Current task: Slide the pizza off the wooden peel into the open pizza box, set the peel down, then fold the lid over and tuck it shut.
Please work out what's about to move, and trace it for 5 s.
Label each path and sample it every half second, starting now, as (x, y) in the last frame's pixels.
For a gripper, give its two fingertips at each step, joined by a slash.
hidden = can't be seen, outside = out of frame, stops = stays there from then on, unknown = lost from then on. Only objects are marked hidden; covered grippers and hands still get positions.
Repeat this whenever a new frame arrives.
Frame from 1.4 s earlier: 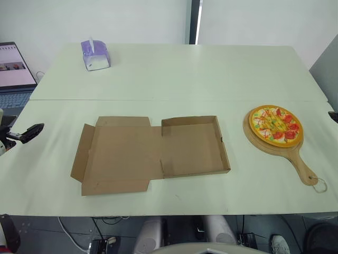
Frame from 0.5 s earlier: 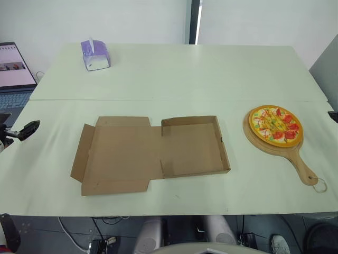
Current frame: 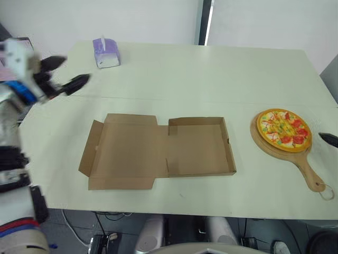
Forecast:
toy pizza: (284, 130) (282, 129) (280, 128) (274, 122) (265, 111) (256, 100) (231, 87) (210, 88) (204, 94) (202, 97) (204, 100)
wooden pizza peel: (286, 144) (284, 143) (282, 142) (276, 135) (267, 123) (259, 112) (235, 99) (215, 98) (211, 102) (209, 103) (211, 105)
left gripper: (67, 58)/(90, 75) (128, 79)/(142, 104) (189, 99)/(194, 132) (210, 103)/(212, 138) (204, 95)/(208, 129) (197, 87)/(203, 120) (179, 81)/(186, 114) (164, 79)/(172, 110) (163, 84)/(171, 115) stops
right gripper: (337, 124)/(318, 133) (324, 138)/(306, 147) (311, 152)/(293, 162) (301, 151)/(284, 160) (292, 141)/(278, 148) (283, 130)/(271, 136) (264, 113)/(255, 121) (247, 109)/(240, 119) (242, 111)/(236, 123) stops

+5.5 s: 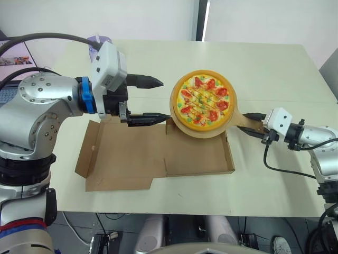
toy pizza: (204, 101) (205, 105) (207, 107) (206, 116) (202, 135) (199, 146) (199, 149) stops
wooden pizza peel: (211, 106) (213, 110) (215, 112) (216, 110) (215, 105) (214, 98) (220, 76) (259, 94) (294, 130) (295, 142) (295, 144)
left gripper: (164, 85)/(171, 116) (165, 84)/(172, 116) (165, 86)/(172, 118) (166, 87)/(173, 119) (165, 87)/(172, 119) (165, 87)/(172, 119) (165, 86)/(171, 118) (179, 83)/(185, 117) (205, 90)/(209, 126) (207, 94)/(210, 129) (164, 92)/(178, 114)
right gripper: (242, 115)/(237, 126) (243, 117)/(238, 129) (246, 118)/(240, 130) (247, 117)/(242, 129) (247, 113)/(241, 125) (246, 106)/(239, 119) (251, 87)/(245, 99) (288, 110)/(278, 120) (320, 150)/(308, 154) (328, 149)/(309, 156) (257, 106)/(245, 125)

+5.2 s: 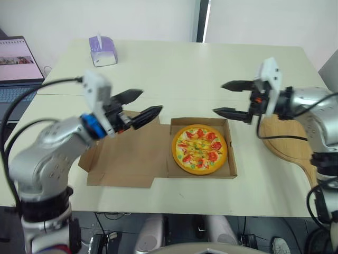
toy pizza: (200, 149) (199, 149) (199, 149) (199, 149) (198, 149) (198, 149) (198, 149) (198, 149) (196, 148) (196, 146) (195, 144)
cardboard pizza box: (157, 149) (157, 148) (157, 148) (157, 148) (156, 148) (155, 148) (155, 147) (155, 147) (152, 143) (156, 133) (170, 121)
left gripper: (143, 91)/(163, 107) (119, 142)/(127, 155) (103, 180)/(102, 191) (110, 171)/(109, 182) (106, 175)/(106, 184) (101, 177)/(102, 184) (97, 173)/(98, 178) (99, 173)/(99, 177) (96, 164)/(96, 168) (99, 141)/(99, 145) (119, 107)/(120, 110)
right gripper: (221, 86)/(213, 110) (188, 95)/(186, 124) (161, 103)/(164, 136) (161, 104)/(163, 139) (162, 104)/(164, 138) (163, 104)/(165, 137) (164, 103)/(166, 136) (165, 103)/(167, 135) (207, 97)/(206, 110) (225, 112)/(225, 116) (230, 134)/(231, 136)

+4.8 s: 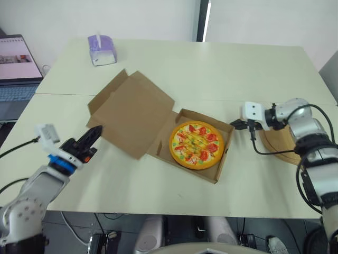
toy pizza: (196, 145) (193, 143) (188, 140) (189, 139) (190, 139) (189, 138) (188, 137) (186, 134) (186, 127) (186, 125) (185, 124)
cardboard pizza box: (160, 127) (186, 113) (193, 108) (196, 107) (196, 107) (195, 105) (193, 101) (191, 96) (191, 88) (190, 89) (188, 94)
left gripper: (101, 126)/(102, 129) (146, 78)/(146, 80) (164, 66)/(164, 68) (167, 64)/(167, 66) (168, 64)/(168, 66) (167, 60)/(167, 62) (165, 54)/(165, 56) (162, 48)/(163, 51) (163, 40)/(165, 42) (161, 44)/(163, 46) (159, 54)/(160, 56)
right gripper: (230, 123)/(231, 125) (231, 149)/(231, 151) (231, 133)/(231, 136) (249, 78)/(233, 88) (246, 67)/(229, 75) (239, 65)/(232, 68) (234, 60)/(232, 62) (231, 54)/(229, 56) (230, 44)/(228, 47) (226, 46)/(224, 48) (222, 56)/(220, 58)

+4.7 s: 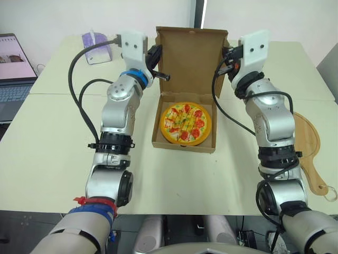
cardboard pizza box: (189, 89) (187, 97) (185, 103) (185, 107) (185, 111) (186, 112) (187, 113) (187, 119) (187, 122) stops
left gripper: (161, 45)/(162, 48) (158, 60)/(159, 62) (156, 71)/(157, 74) (155, 79)/(156, 81) (154, 86)/(156, 89) (154, 88)/(155, 91) (153, 89)/(154, 92) (147, 97)/(159, 103) (134, 107)/(154, 117) (136, 106)/(148, 112) (160, 99)/(161, 101)
right gripper: (224, 47)/(223, 49) (220, 61)/(218, 63) (218, 74)/(212, 77) (219, 83)/(205, 90) (220, 93)/(197, 102) (221, 78)/(207, 84) (222, 57)/(222, 59) (214, 78)/(214, 80) (208, 94)/(208, 97) (207, 102)/(207, 104) (205, 111)/(205, 113)

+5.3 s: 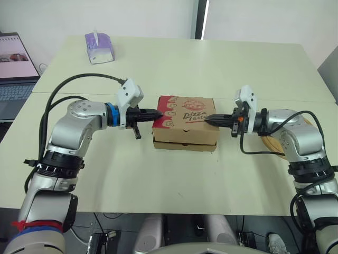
left gripper: (162, 113)/(162, 115) (164, 116)/(164, 118) (166, 115)/(166, 117) (167, 117)/(167, 118) (167, 122)/(167, 123) (166, 123)/(166, 124) (164, 129)/(164, 130) (162, 120)/(162, 121) (132, 95)/(138, 102) (124, 114)/(133, 127) (116, 133)/(128, 151)
right gripper: (204, 119)/(204, 121) (208, 112)/(205, 121) (206, 110)/(203, 132) (204, 111)/(201, 139) (204, 115)/(200, 141) (209, 115)/(206, 127) (206, 135)/(206, 137) (209, 124)/(209, 126) (231, 95)/(225, 105) (238, 112)/(231, 128) (246, 130)/(238, 151)

